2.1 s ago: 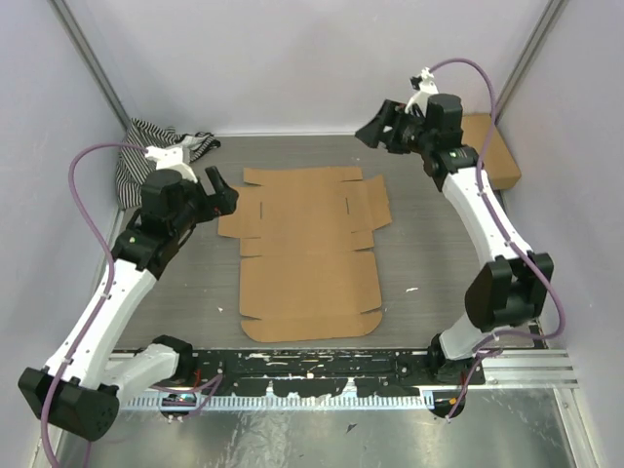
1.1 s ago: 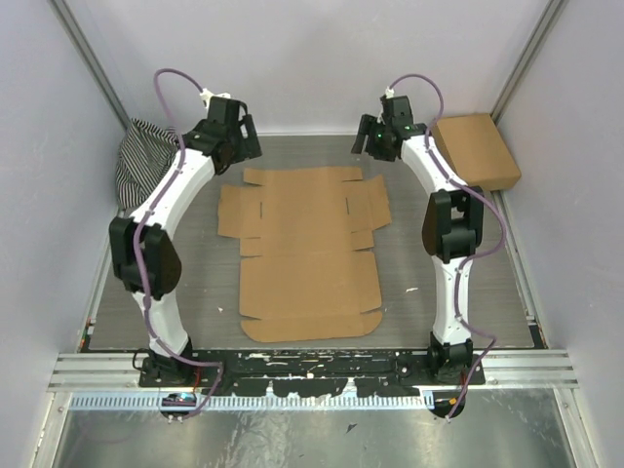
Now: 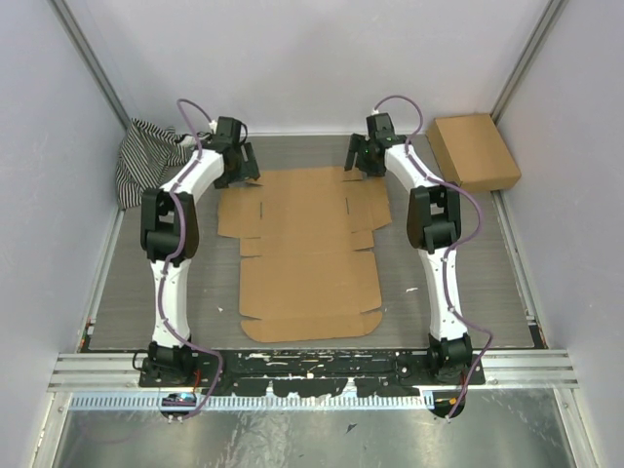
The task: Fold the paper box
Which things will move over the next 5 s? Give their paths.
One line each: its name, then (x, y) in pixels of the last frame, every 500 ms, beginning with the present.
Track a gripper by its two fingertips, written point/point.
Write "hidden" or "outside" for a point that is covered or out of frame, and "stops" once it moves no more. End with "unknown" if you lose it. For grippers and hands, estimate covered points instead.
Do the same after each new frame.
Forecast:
brown cardboard box blank: (306, 251) (306, 251) (306, 251) (300, 250) (307, 259) (309, 264) (311, 269) (313, 273) stops
robot's left gripper: (228, 185)/(253, 178) (232, 188)/(253, 181) (244, 184)/(254, 180) (254, 175)/(254, 175) (256, 184)/(256, 184) (262, 187)/(262, 187) (267, 191)/(267, 191) stops
robot's right gripper: (346, 170)/(366, 174) (344, 169)/(364, 174) (344, 169)/(362, 174) (347, 174)/(363, 177) (347, 177)/(366, 183) (352, 180)/(365, 183) (346, 176)/(362, 180) (364, 195)/(383, 200) (359, 195)/(378, 200) (359, 193)/(375, 197) (351, 187)/(367, 190)

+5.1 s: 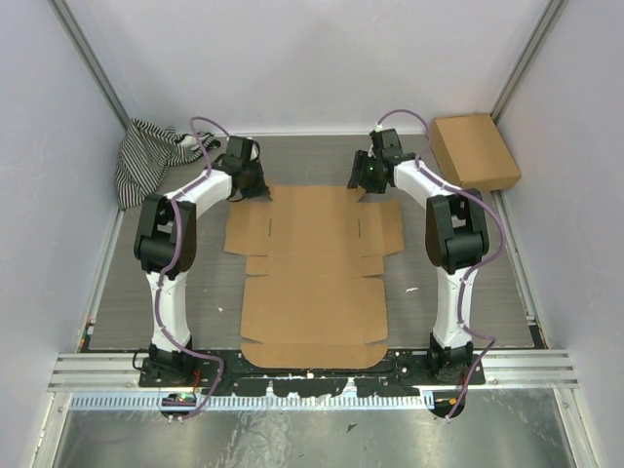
robot's left gripper: (267, 193)/(267, 193) (266, 191)/(271, 189) (271, 186)/(277, 185) (284, 189)/(290, 188) (276, 193)/(286, 190) (241, 202)/(258, 197) (235, 250)/(255, 242) (241, 262)/(260, 254) (247, 261)/(259, 256) (255, 254)/(266, 250) (274, 257)/(285, 253)
robot's right gripper: (349, 187)/(365, 190) (342, 182)/(357, 185) (336, 185)/(351, 188) (333, 191)/(349, 193) (336, 188)/(354, 191) (364, 184)/(388, 188) (370, 252)/(394, 258) (363, 256)/(385, 261) (360, 261)/(381, 265) (350, 254)/(370, 256) (336, 260)/(356, 261)

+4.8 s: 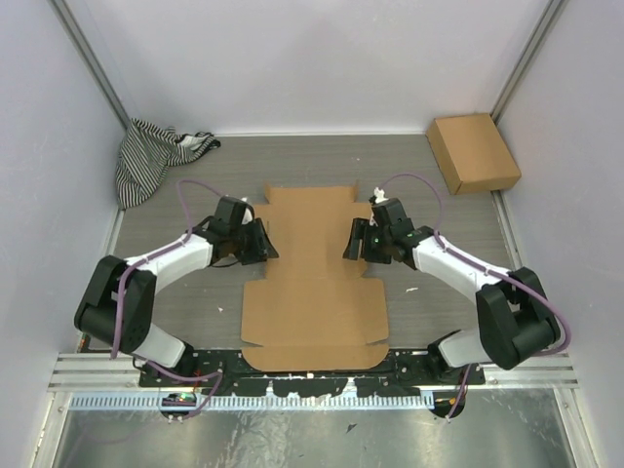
brown cardboard box blank: (313, 278) (314, 277) (316, 274) (316, 274) (317, 273) (318, 272) (322, 271) (328, 272) (329, 267) (325, 263) (325, 263)
robot's left gripper: (266, 258)/(277, 254) (281, 260)/(291, 256) (274, 243)/(289, 240) (261, 162)/(275, 160) (269, 187)/(276, 186) (267, 193)/(267, 193) (271, 179)/(271, 179) (274, 189)/(274, 189) (274, 184)/(274, 184) stops
robot's right gripper: (344, 256)/(364, 258) (329, 266)/(349, 267) (330, 244)/(353, 244) (358, 206)/(383, 207) (369, 211)/(394, 213) (375, 200)/(400, 204) (375, 176)/(401, 178) (381, 174)/(408, 173) (384, 181)/(409, 179) (391, 189)/(418, 188) (394, 198)/(420, 196)

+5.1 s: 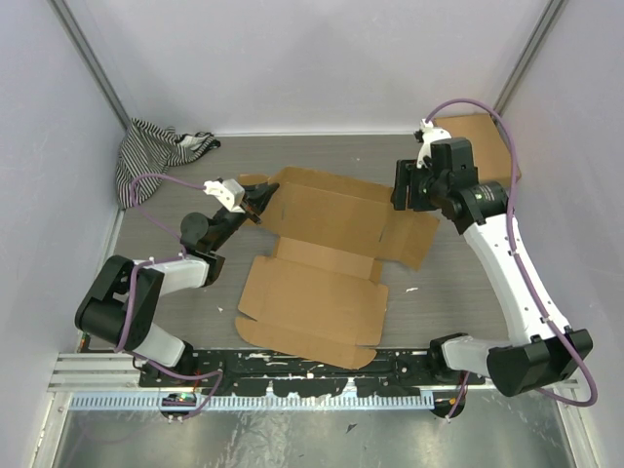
brown cardboard box blank: (325, 263) (323, 262) (326, 253) (326, 250) (324, 253) (322, 255) (322, 255) (322, 255) (316, 263) (311, 255) (302, 241)
robot's left gripper: (276, 181)/(276, 181) (276, 179)/(276, 179) (265, 154)/(274, 159) (261, 157)/(267, 160) (266, 183)/(271, 184) (260, 190)/(261, 190) (249, 175)/(263, 179) (256, 185)/(263, 187) (255, 193)/(255, 193) (255, 182)/(255, 182) (260, 173)/(260, 173)
robot's right gripper: (393, 198)/(417, 197) (398, 201)/(400, 201) (390, 189)/(391, 189) (380, 175)/(380, 175) (371, 177)/(371, 177) (370, 179)/(371, 179) (370, 180)/(370, 180) (370, 180)/(370, 180) (360, 182)/(378, 181) (426, 160)/(439, 163) (400, 211)/(410, 212)

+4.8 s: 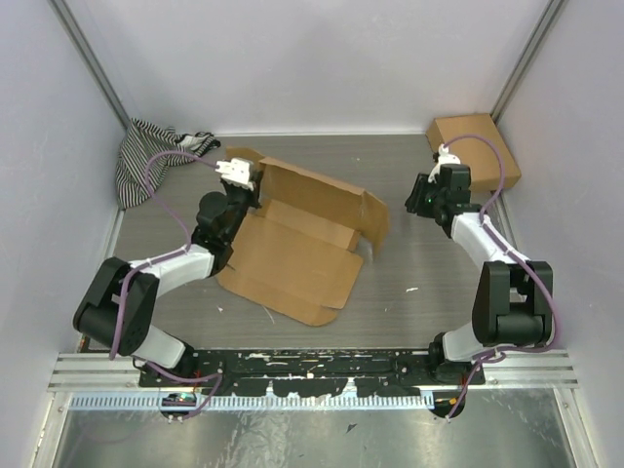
brown cardboard box blank: (301, 238) (303, 248) (303, 250) (305, 261) (304, 260) (305, 262) (304, 244) (308, 234) (311, 233) (311, 234) (313, 226)
robot's left gripper: (259, 170)/(259, 170) (259, 178)/(259, 178) (259, 183)/(259, 183) (263, 193)/(263, 193) (263, 190)/(263, 190) (266, 190)/(266, 190) (268, 185)/(268, 185) (280, 159)/(280, 159) stops
robot's right gripper: (407, 203)/(418, 205) (382, 208)/(392, 208) (367, 218)/(377, 216) (358, 220)/(368, 217) (356, 222)/(369, 218) (360, 231)/(374, 228) (361, 229)/(377, 225) (363, 216)/(380, 213) (363, 212)/(380, 210) (364, 209)/(382, 206) (365, 203)/(381, 200)

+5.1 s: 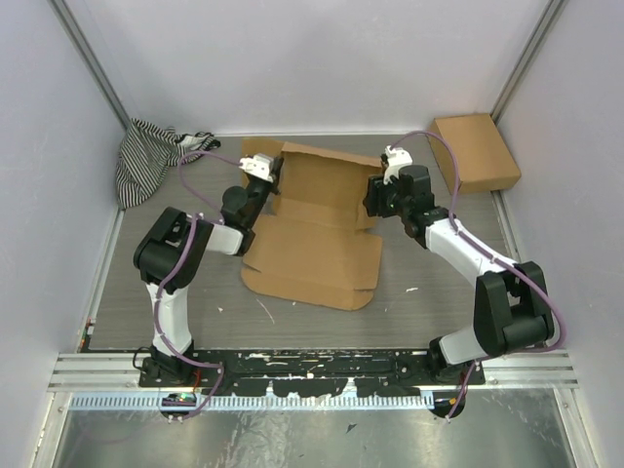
brown cardboard box blank: (313, 223) (315, 209) (319, 213) (319, 214) (318, 214) (316, 214) (315, 212) (316, 208) (315, 206) (316, 204) (325, 216)
robot's left gripper: (280, 156)/(280, 156) (283, 149)/(283, 149) (281, 152)/(281, 152) (280, 151)/(280, 151) (281, 151)/(281, 151) (282, 150)/(282, 150) (283, 150)/(283, 150) (280, 148)/(280, 148) (280, 148)/(280, 148) (242, 125)/(260, 127) (218, 122)/(230, 122)
robot's right gripper: (365, 201)/(382, 198) (366, 196)/(382, 193) (369, 198)/(384, 195) (408, 180)/(424, 181) (387, 189)/(400, 188) (370, 189)/(384, 185) (365, 185)/(380, 183) (373, 179)/(374, 179) (371, 179)/(372, 179) (377, 178)/(378, 178) (381, 183)/(382, 183)

